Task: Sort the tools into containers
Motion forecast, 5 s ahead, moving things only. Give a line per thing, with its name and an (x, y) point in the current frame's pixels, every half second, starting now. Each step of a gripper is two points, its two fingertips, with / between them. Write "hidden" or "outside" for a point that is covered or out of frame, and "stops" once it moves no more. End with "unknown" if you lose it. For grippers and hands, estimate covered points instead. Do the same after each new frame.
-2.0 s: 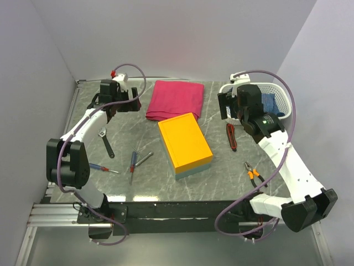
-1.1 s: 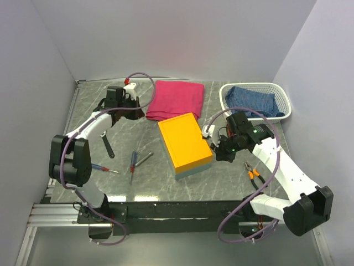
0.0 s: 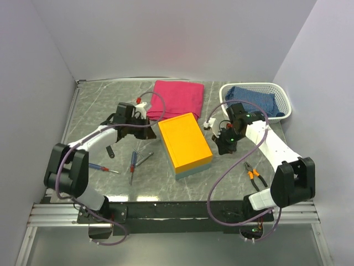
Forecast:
yellow and teal drawer box: (185, 145) (179, 143) (173, 141) (173, 141) (175, 142) (177, 142) (177, 142) (180, 141) (182, 135) (176, 130) (168, 128)
robot's left gripper: (156, 137)/(156, 137) (170, 116)/(170, 116) (161, 101)/(161, 101) (137, 125)/(137, 125) (154, 149)/(154, 149) (152, 150)/(152, 150) (159, 168)/(159, 168) (162, 157)/(162, 157) (155, 138)/(155, 138) (155, 104)/(155, 104) (134, 85)/(142, 85)
robot's right gripper: (219, 154)/(219, 154) (206, 159)/(206, 159) (193, 146)/(193, 146) (212, 114)/(212, 114) (192, 104)/(192, 104) (190, 115)/(190, 115) (188, 113)/(188, 113) (192, 116)/(192, 116) (203, 119)/(203, 119) (197, 126)/(197, 126) (204, 124)/(212, 120)

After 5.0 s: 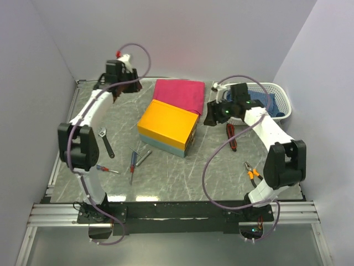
clear upper drawer: (180, 132) (180, 132) (180, 132) (181, 133) (189, 136) (199, 139) stops
blue and red screwdriver: (133, 166) (133, 166) (133, 166) (133, 166) (133, 166) (133, 166) (133, 166) (133, 166) (130, 160) (131, 137) (183, 113)
robot's left gripper: (136, 87)/(142, 87) (155, 108)/(155, 108) (159, 115)/(159, 115) (160, 115)/(160, 115) (160, 114)/(160, 114) (158, 113)/(160, 113) (125, 117)/(140, 117) (126, 151)/(137, 149) (130, 158)/(135, 157) (122, 117)/(123, 116) (185, 105)/(186, 105)
robot's right gripper: (203, 124)/(211, 120) (198, 136)/(204, 126) (190, 139)/(194, 130) (191, 136)/(194, 130) (206, 145)/(209, 139) (212, 149)/(216, 142) (222, 149)/(231, 138) (222, 145)/(231, 135) (224, 143)/(234, 133) (225, 141)/(235, 132) (223, 136)/(235, 129)

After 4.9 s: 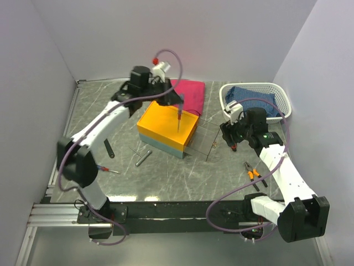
blue and red screwdriver: (180, 112) (199, 119) (199, 137) (201, 138) stops
blue and red screwdriver: (102, 168) (102, 168) (102, 168) (102, 168) hidden hidden hidden hidden (100, 157) (153, 105) (196, 110)
robot's left gripper: (182, 101)/(183, 101) (202, 110)/(203, 110) (195, 116)/(203, 118) (130, 109)/(144, 115) (101, 162)/(105, 176) (94, 163)/(94, 165) (95, 159)/(96, 165) (97, 157)/(100, 165) (101, 160)/(102, 163) (152, 102)/(154, 106) (202, 111)/(204, 112)
robot's right gripper: (223, 137)/(235, 129) (223, 142)/(234, 135) (223, 141)/(234, 134) (218, 121)/(229, 113) (214, 113)/(224, 106) (213, 112)/(223, 105) (213, 113)/(223, 106) (214, 115)/(224, 107) (215, 116)/(225, 108) (222, 122)/(234, 115) (235, 124)/(248, 121)

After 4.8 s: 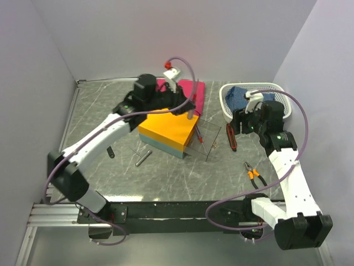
blue and red screwdriver: (193, 105) (203, 120) (205, 137) (205, 144) stops
silver T-handle tool: (143, 158) (143, 158) (143, 158) (143, 158) (143, 158) (143, 158) (143, 158) (139, 154) (153, 123) (194, 127) (209, 138)
robot's left gripper: (193, 104)/(195, 106) (204, 118)/(206, 118) (205, 136)/(207, 136) (200, 129)/(212, 132) (142, 88)/(157, 96) (135, 150)/(142, 158) (136, 159)/(141, 166) (135, 162)/(135, 162) (138, 129)/(139, 129) (193, 134)/(193, 134) (204, 146)/(204, 146)
robot's right gripper: (230, 123)/(244, 119) (238, 125)/(251, 123) (234, 127)/(247, 125) (233, 129)/(245, 127) (223, 119)/(234, 114) (223, 117)/(235, 113) (224, 118)/(236, 113) (224, 118)/(236, 113) (225, 118)/(238, 114) (234, 125)/(248, 123) (237, 127)/(251, 126)

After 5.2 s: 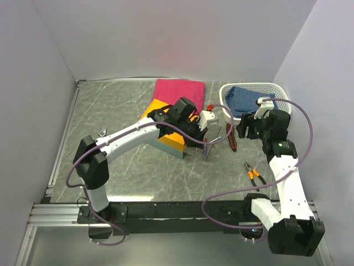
clear upper drawer: (201, 139) (201, 139) (201, 139) (201, 139) (199, 139) (184, 134) (178, 134) (174, 134) stops
blue and red screwdriver: (205, 145) (205, 145) (205, 145) (205, 145) (204, 144) (190, 139) hidden hidden hidden hidden hidden
silver T-handle tool: (211, 142) (204, 142) (200, 139) (200, 139) (200, 139) hidden hidden hidden hidden hidden hidden
robot's left gripper: (203, 147)/(203, 147) (200, 148)/(200, 148) (199, 138)/(205, 145) (176, 93)/(176, 93) (137, 115)/(137, 115) (141, 126)/(141, 126) (139, 126)/(139, 126) (116, 94)/(116, 94) (144, 106)/(144, 106) (145, 109)/(145, 109) (152, 113)/(152, 113)
robot's right gripper: (237, 127)/(251, 125) (236, 128)/(250, 126) (237, 128)/(250, 126) (232, 133)/(236, 132) (217, 139)/(217, 139) (198, 132)/(198, 132) (193, 131)/(193, 131) (194, 135)/(202, 132) (195, 140)/(201, 133) (189, 142)/(195, 143) (189, 142)/(195, 144)

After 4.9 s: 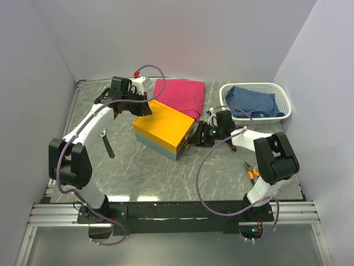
clear lower drawer: (174, 140) (174, 140) (174, 140) (174, 140) (174, 140) (175, 140) (185, 140) (194, 141) (202, 143) stops
robot's left gripper: (152, 113)/(152, 113) (159, 115)/(159, 115) stops
robot's right gripper: (189, 142)/(195, 144) (189, 142)/(197, 142) (203, 152)/(213, 151) (195, 143)/(203, 144) (187, 144)/(195, 145) (188, 143)/(197, 145) (199, 144)/(208, 144) (211, 142)/(221, 142) (231, 139)/(243, 138) (231, 138)/(241, 136) (229, 138)/(235, 136)

